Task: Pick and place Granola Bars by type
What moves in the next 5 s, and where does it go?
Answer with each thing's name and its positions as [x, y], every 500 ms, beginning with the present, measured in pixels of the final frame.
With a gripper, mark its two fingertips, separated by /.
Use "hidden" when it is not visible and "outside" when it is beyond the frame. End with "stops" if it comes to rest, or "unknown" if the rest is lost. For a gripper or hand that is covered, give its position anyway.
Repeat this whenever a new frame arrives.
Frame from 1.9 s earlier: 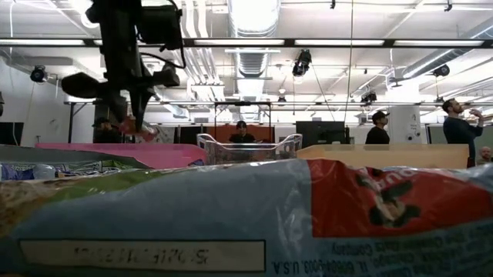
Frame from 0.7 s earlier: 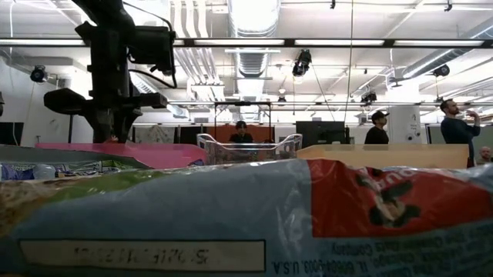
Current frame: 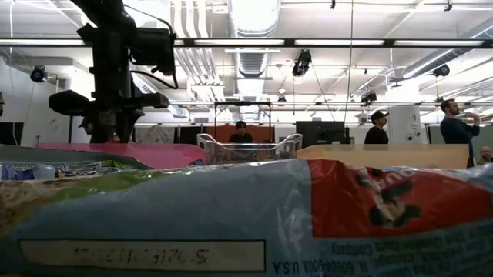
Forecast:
robot's left gripper: [113, 150]/[121, 150] [107, 151]/[129, 149] [106, 151]/[129, 149] [110, 150]/[123, 149] [116, 150]/[116, 150] [173, 89]/[173, 89] [202, 18]/[202, 18] outside outside outside outside

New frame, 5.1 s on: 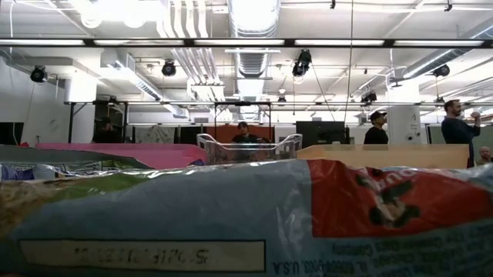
robot's right gripper: outside outside outside outside outside [402, 6]/[353, 45] [393, 84]/[349, 105] [386, 162]/[347, 164] [379, 174]/[343, 172] [391, 175]/[351, 174] [391, 206]/[351, 198]

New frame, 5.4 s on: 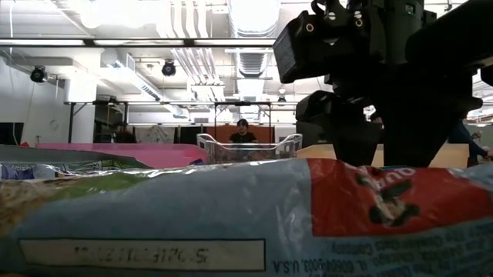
blue granola bar: hidden hidden [327, 117] [304, 22] [304, 18] [324, 51] [343, 84] [351, 106] [349, 119] [331, 129] [326, 143]
robot's right gripper: [389, 207]/[354, 200] [377, 205]/[365, 203] [379, 145]/[369, 146] [340, 2]/[335, 12] [317, 30]/[317, 35] [322, 77]/[323, 80] [349, 94]/[352, 97] [357, 113]/[362, 116] [344, 123]/[348, 125] [326, 130]/[331, 133] [320, 147]/[325, 149]

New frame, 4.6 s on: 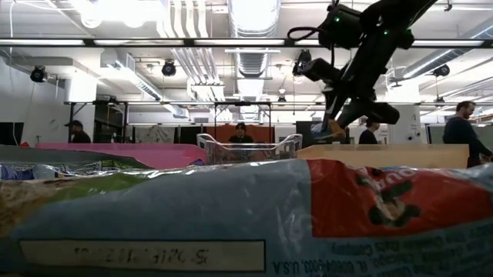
blue granola bar: [328, 132] [325, 145] hidden hidden hidden hidden hidden hidden hidden hidden hidden
robot's right gripper: [323, 134]/[328, 137] [319, 148]/[324, 151] [313, 148]/[323, 154] [312, 147]/[324, 154] [316, 148]/[318, 149] [312, 129]/[312, 129] [319, 29]/[319, 29] outside outside outside outside

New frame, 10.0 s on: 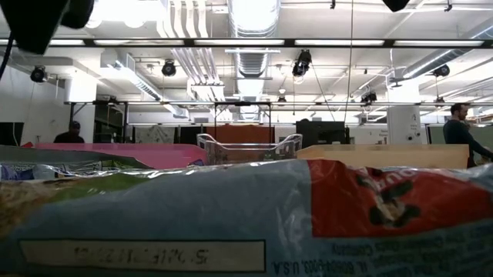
green, grey and red granola bar: [71, 163] [71, 163] [71, 163] [71, 163] [71, 163] [72, 162] [74, 151] [79, 125] [120, 100] [166, 79] [170, 90]
robot's left gripper: [16, 41]/outside outside outside outside outside outside outside outside [93, 109]/[94, 108] [150, 87]/[152, 85] [160, 92]/[162, 91]

